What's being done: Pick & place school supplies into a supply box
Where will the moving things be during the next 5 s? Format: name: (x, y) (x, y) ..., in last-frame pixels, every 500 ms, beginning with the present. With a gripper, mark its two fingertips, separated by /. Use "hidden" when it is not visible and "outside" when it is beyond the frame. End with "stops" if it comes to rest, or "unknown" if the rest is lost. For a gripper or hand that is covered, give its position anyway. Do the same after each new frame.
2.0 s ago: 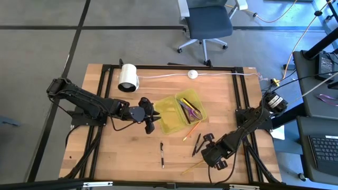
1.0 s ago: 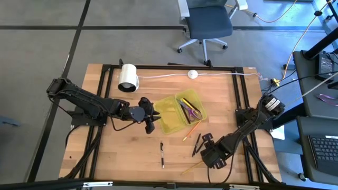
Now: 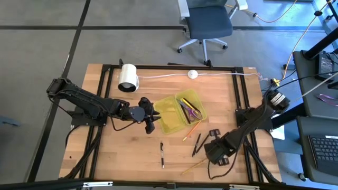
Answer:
yellow pencil: hidden (199, 117) (194, 108) (193, 105) stops
robot's right gripper: (214, 149)/(213, 148) (196, 115)/(197, 113) (190, 100)/(191, 99) (190, 104)/(190, 103) (189, 103)/(190, 100) (197, 130)/(195, 125) (203, 143)/(200, 139) (204, 144)/(201, 140) (204, 143)/(203, 141) (207, 143)/(206, 142) (203, 134)/(203, 133)

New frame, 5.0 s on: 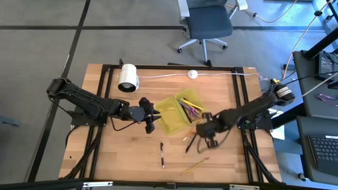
robot's right gripper: (203, 134)/(203, 133) (193, 108)/(194, 107) (192, 109)/(193, 108) (192, 110)/(193, 107) (191, 116)/(191, 111) (193, 139)/(190, 134) (191, 146)/(186, 142) (191, 149)/(186, 146) (189, 149)/(187, 147) (188, 147)/(187, 146) (185, 132)/(185, 130)

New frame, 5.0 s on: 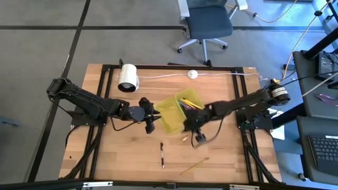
orange mechanical pencil: (195, 130) (195, 130) (195, 130) (195, 130) (195, 130) (195, 130) (195, 130) hidden hidden hidden (200, 112)
robot's right gripper: (185, 132)/(185, 130) (184, 100)/(185, 99) (184, 101)/(184, 100) (184, 101)/(185, 100) (184, 101)/(185, 98) (185, 126)/(183, 123) (189, 144)/(186, 140) (186, 141)/(184, 137) (186, 141)/(185, 139) (188, 140)/(187, 140) (184, 116)/(184, 115)

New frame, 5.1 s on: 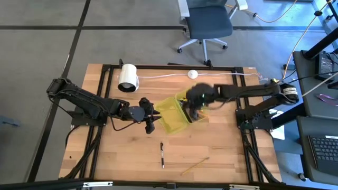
orange mechanical pencil: (200, 112) (194, 106) (192, 105) (192, 105) (192, 104) hidden (192, 103) stops
robot's left gripper: (160, 114)/(161, 117) (160, 114)/(161, 117) (160, 113)/(161, 117) (160, 113)/(161, 117) (160, 113)/(161, 117) (160, 113)/(161, 117) (161, 113)/(162, 116) (161, 112)/(164, 116) (163, 125)/(168, 129) (162, 144)/(169, 146) (157, 145)/(163, 146)
robot's right gripper: (182, 108)/(182, 107) (179, 92)/(179, 91) (179, 96)/(179, 95) (179, 98)/(180, 96) (179, 98)/(181, 96) (177, 111)/(177, 108) (181, 128)/(180, 123) (195, 129)/(193, 125) (204, 125)/(202, 120) stops

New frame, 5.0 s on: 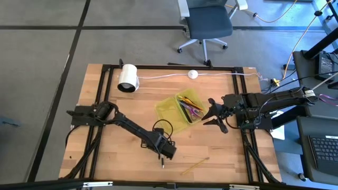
black and white pen: (162, 155) (162, 155) (162, 155) (162, 155) (161, 151) (168, 136) (186, 119) (193, 112) (193, 111) (193, 110) (191, 109)
robot's left gripper: (157, 145)/(163, 146) (157, 144)/(163, 145) (156, 145)/(163, 145) (158, 146)/(161, 146) (159, 144)/(161, 144) (169, 124)/(170, 125) (193, 112)/(194, 114) (196, 110)/(196, 112) (198, 106)/(198, 108) (197, 104)/(198, 108) (176, 98)/(178, 105)
robot's right gripper: (203, 124)/(201, 120) (203, 124)/(201, 120) (203, 124)/(201, 119) (202, 123)/(201, 119) (202, 123)/(201, 119) (201, 123)/(200, 118) (197, 118)/(194, 112) (191, 121)/(187, 111) (190, 118)/(188, 113) (188, 115)/(188, 113) (191, 106)/(192, 105)

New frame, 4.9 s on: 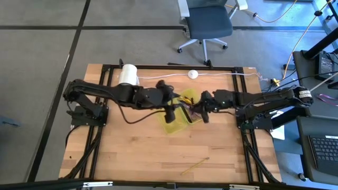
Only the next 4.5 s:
robot's left gripper: (181, 97)/(183, 104) (171, 105)/(173, 111) (170, 106)/(173, 112) (169, 108)/(172, 114) (169, 121)/(172, 127) (172, 135)/(175, 142) (183, 153)/(184, 161) (188, 163)/(186, 172) (165, 135)/(166, 142) (163, 140)/(163, 148)
robot's right gripper: (189, 109)/(189, 108) (192, 108)/(193, 108) (193, 113)/(194, 111) (192, 112)/(194, 110) (191, 125)/(190, 122) (202, 146)/(201, 143) (205, 150)/(203, 147) (209, 155)/(206, 151) (212, 156)/(210, 151) (209, 157)/(208, 152)

